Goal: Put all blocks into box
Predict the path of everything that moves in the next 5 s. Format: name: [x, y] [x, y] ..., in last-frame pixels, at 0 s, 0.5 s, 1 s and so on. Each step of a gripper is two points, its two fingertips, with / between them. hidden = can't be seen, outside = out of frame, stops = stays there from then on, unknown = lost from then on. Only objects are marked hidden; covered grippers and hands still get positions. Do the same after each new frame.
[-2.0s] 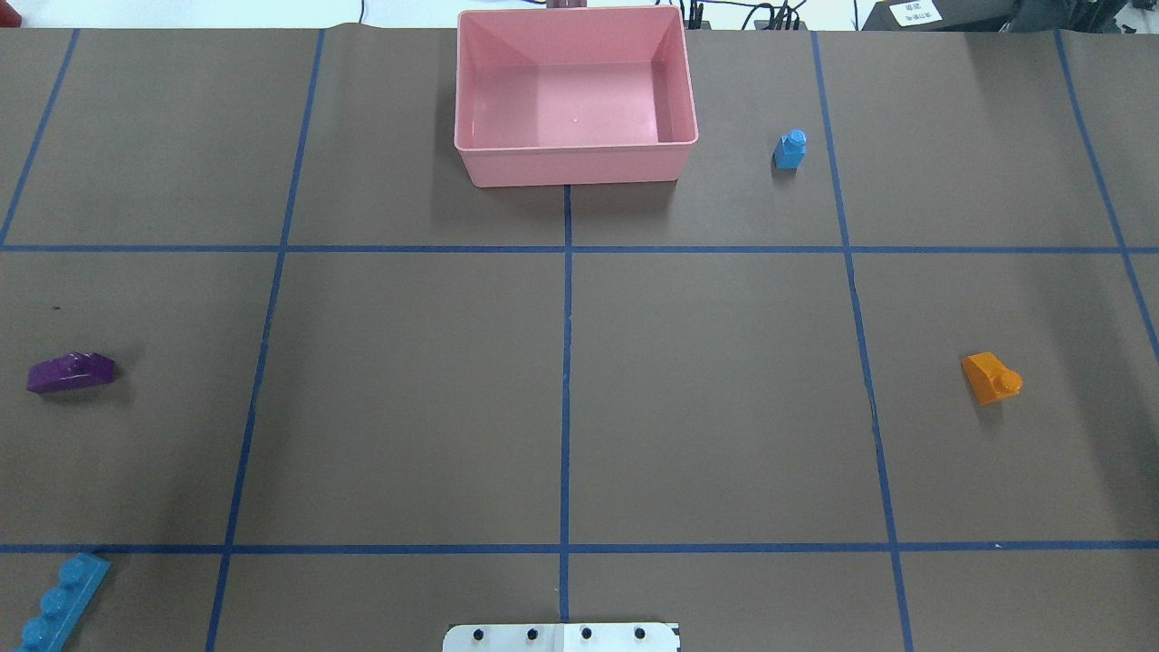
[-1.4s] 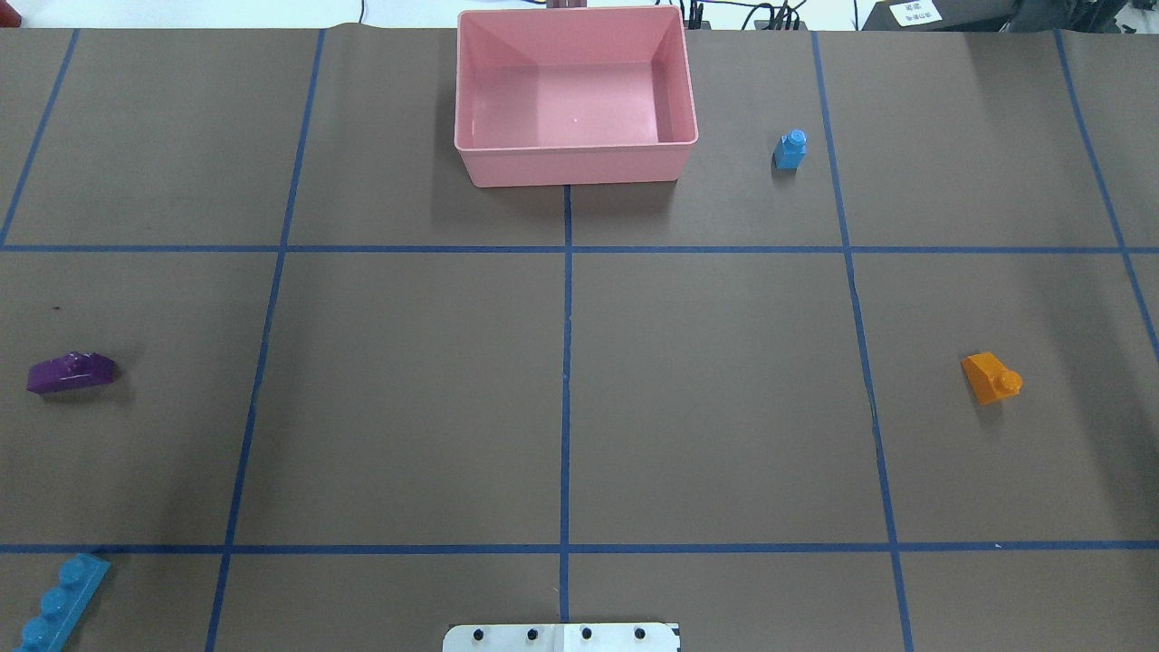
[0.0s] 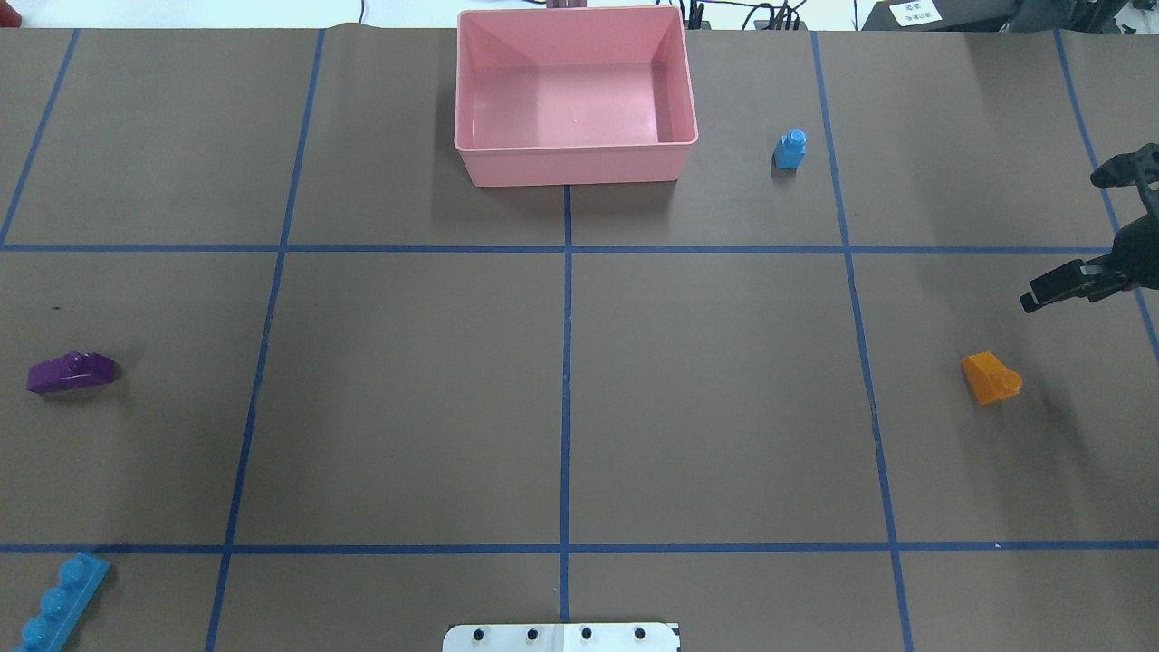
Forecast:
orange block: [991, 379] [991, 379] [991, 379] [992, 378] [1002, 368] [1011, 327] [1021, 273] [1001, 225] [982, 172] [966, 143] [945, 115]
robot's left gripper: outside outside outside outside outside outside/[7, 256] [16, 299]/[57, 340] [32, 316]/[51, 373] [60, 341]/[73, 398] [67, 342]/[80, 398] [80, 352]/[93, 406]
robot's right gripper: [1046, 302]/[1109, 292] [1005, 337]/[1067, 324] [981, 367]/[1043, 352] [994, 388]/[1048, 376] [1008, 390]/[1033, 387] [1019, 337]/[1044, 335] [1020, 286]/[1046, 284] [995, 238]/[1021, 237] [969, 182]/[995, 185] [948, 150]/[975, 154] [933, 124]/[960, 129]

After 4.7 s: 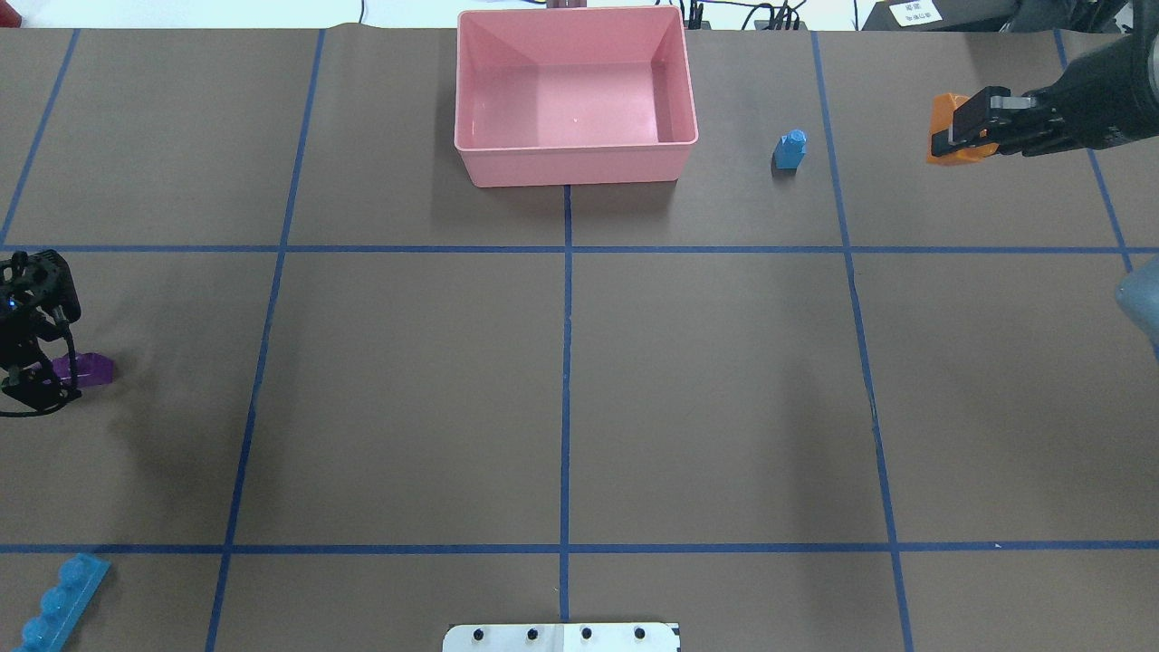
orange block: [960, 130] [932, 101] [881, 78] [778, 58] [694, 66] [663, 96] [641, 118] stops
purple block: [71, 373] [78, 377] [90, 380] [115, 380] [185, 341] [277, 278] [374, 200] [477, 87] [515, 44] [541, 64] [548, 95]
robot's left gripper: [74, 346]/[87, 401] [89, 361]/[98, 402] [105, 371]/[113, 390] [135, 374]/[144, 391] [165, 354]/[175, 371] [255, 304]/[267, 317] [371, 194]/[389, 199] [475, 71]/[498, 72] [518, 19]/[542, 21] [542, 52]/[565, 56] [529, 55]/[561, 58]
robot's right gripper: [942, 137]/[968, 142] [922, 112]/[949, 117] [847, 82]/[873, 86] [734, 67]/[759, 71] [661, 56]/[686, 58] [634, 82]/[658, 82] [612, 75]/[669, 74] [619, 58]/[684, 58] [690, 84]/[756, 79] [743, 113]/[807, 104] [765, 118]/[827, 105]

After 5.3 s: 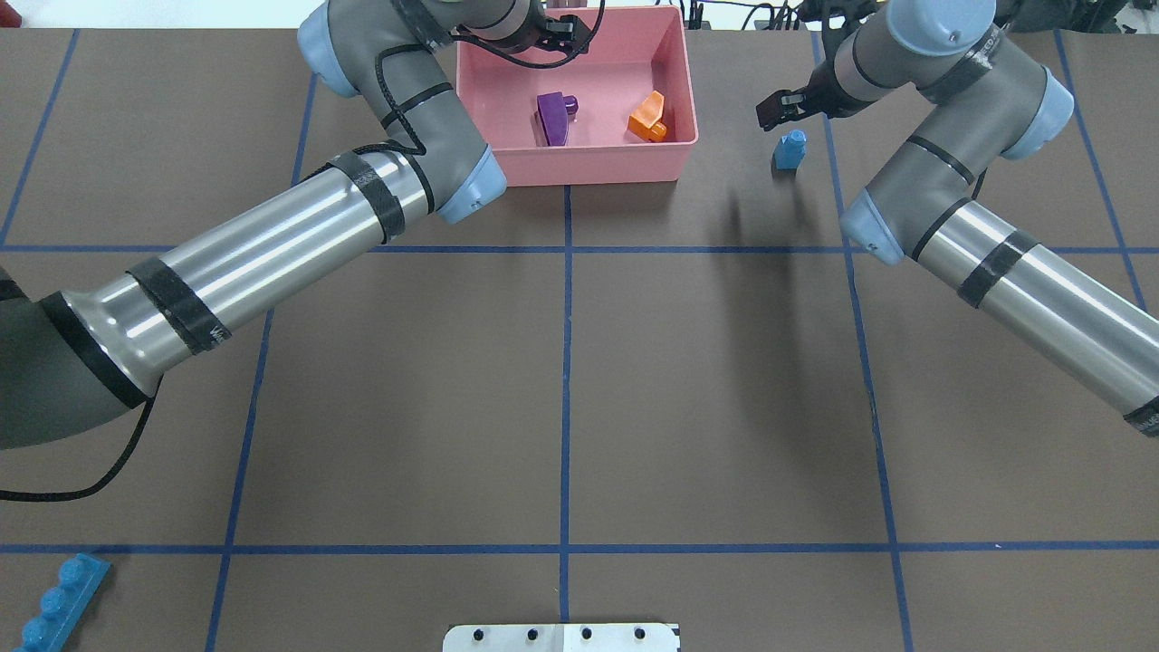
small blue block: [790, 150] [789, 149] [787, 143] [786, 137] [780, 119] [766, 71] [713, 16] [662, 43] [600, 131] [576, 136] [576, 136]
robot's left gripper: [516, 46]/[576, 52] [517, 36]/[581, 41] [500, 21]/[565, 24] [408, 40]/[470, 46] [287, 76]/[344, 84] [171, 175]/[227, 191] [88, 322]/[145, 344] [8, 406]/[68, 430] outside/[50, 522] outside/[33, 569] outside/[62, 589]
robot's right gripper: [774, 124]/[833, 111] [773, 140]/[831, 125] [773, 156]/[829, 141] [783, 153]/[811, 145] [775, 117]/[797, 112] [756, 49]/[779, 48] [694, 9]/[720, 10] [640, 44]/[665, 44] [611, 40]/[661, 43] [596, 27]/[669, 33] [691, 76]/[772, 80]

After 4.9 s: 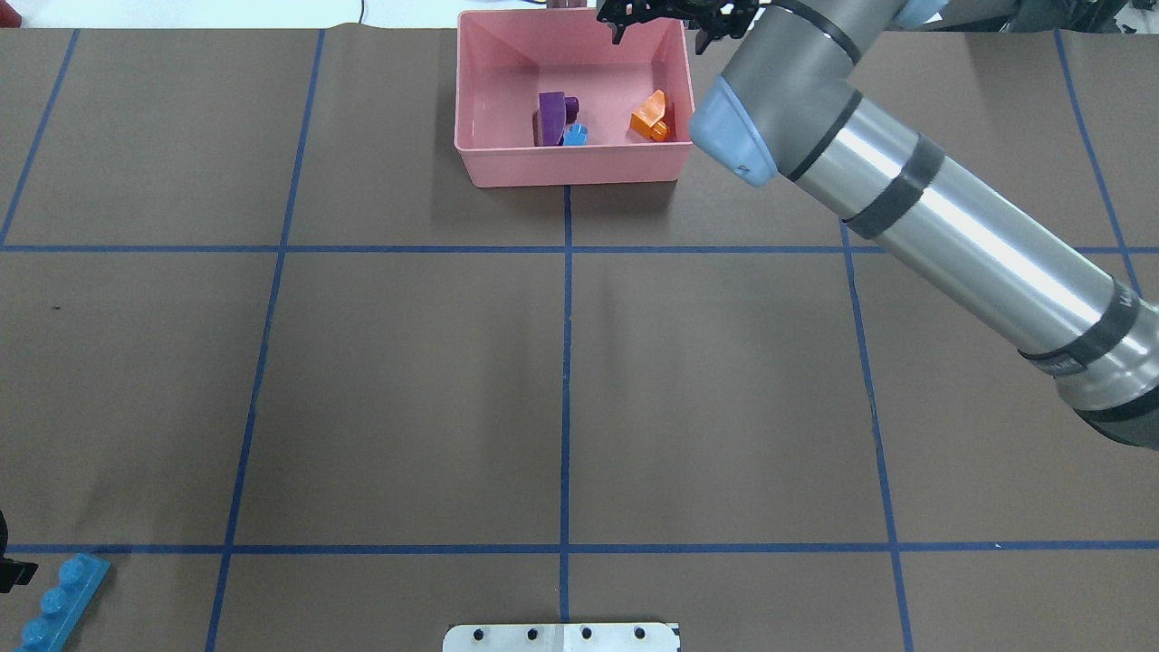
long blue block: [63, 605] [64, 605] [66, 605] [63, 606] [76, 598] [183, 494] [334, 305] [385, 249] [394, 242] [402, 235] [405, 233]
robot's left gripper: outside/[51, 582] [30, 590]/[92, 613] [56, 602]/[94, 618] [55, 608]/[74, 616] [71, 595]/[90, 602] [201, 465]/[218, 467] [327, 300]/[347, 297] [380, 240]/[400, 236] [394, 228]/[414, 224] stops
robot's right gripper: [662, 60]/[742, 67] [761, 100]/[842, 100] [822, 110]/[902, 106] [906, 142]/[987, 132] [1036, 200]/[1115, 183] [1128, 283]/outside outside outside outside outside outside

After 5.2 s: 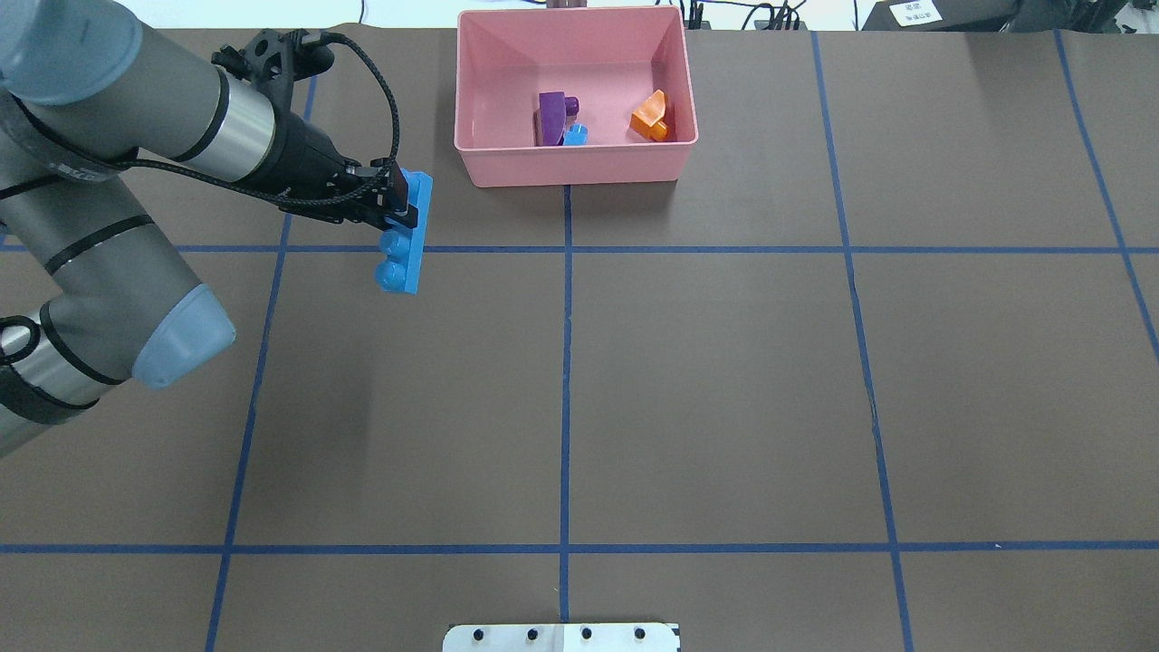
long blue block: [406, 232] [413, 219] [416, 211] [420, 207] [466, 173] [483, 158] [486, 152] [489, 146] [491, 142] stops
robot's left gripper: [402, 222]/[422, 218] [407, 208]/[427, 204] [409, 202]/[430, 198] [424, 188]/[445, 184] [472, 154]/[493, 149] [476, 150]/[497, 145] [475, 142]/[496, 137] [479, 136]/[501, 131] [483, 133]/[505, 128] stops

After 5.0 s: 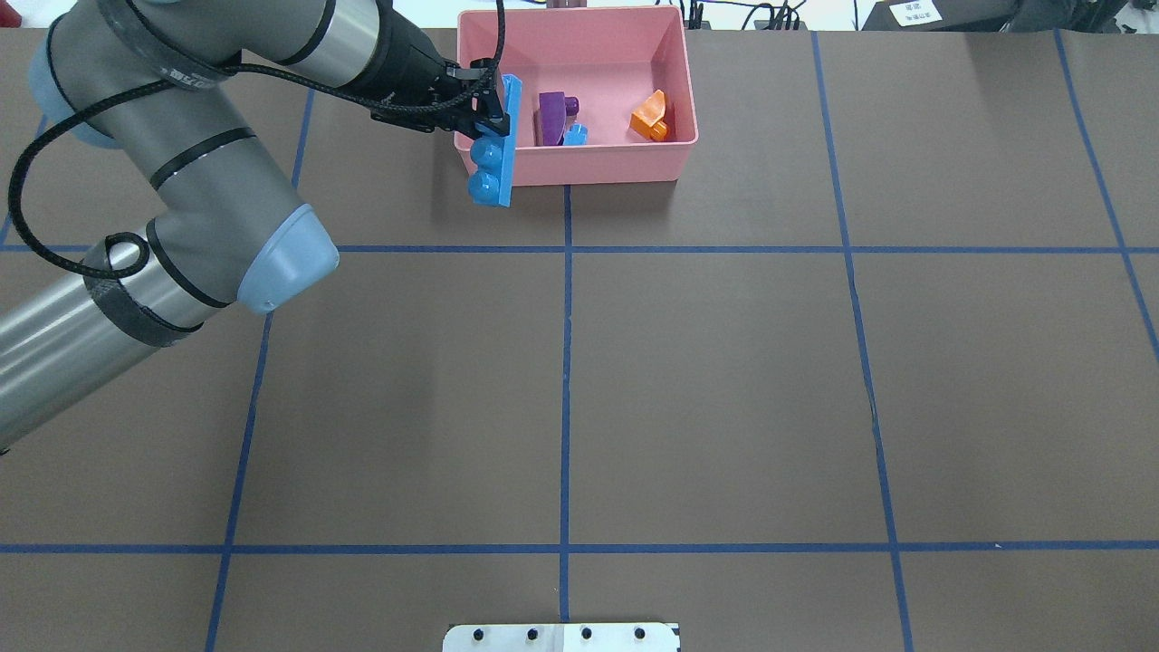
long blue block: [496, 139] [516, 128] [552, 100] [583, 71] [566, 65] [555, 79] [560, 81] [560, 81] [560, 81] [574, 85] [578, 84]
green block: hidden hidden hidden hidden hidden hidden hidden [992, 25] [756, 38] [649, 32] [636, 89]
robot's left gripper: [486, 131]/[509, 126] [506, 121]/[528, 116] [548, 96]/[570, 91] [578, 53]/[600, 48] [551, 30]/[572, 25] [521, 31]/[561, 22] [437, 26]/[501, 11] [316, 32]/[382, 24] [234, 69]/[301, 68] [190, 76]/[258, 83] [184, 77]/[252, 85]
robot's right gripper: outside outside outside outside outside outside [1142, 6]/[1157, 23] outside [744, 26]/[771, 28] [635, 10]/[661, 11] [587, 19]/[638, 19]

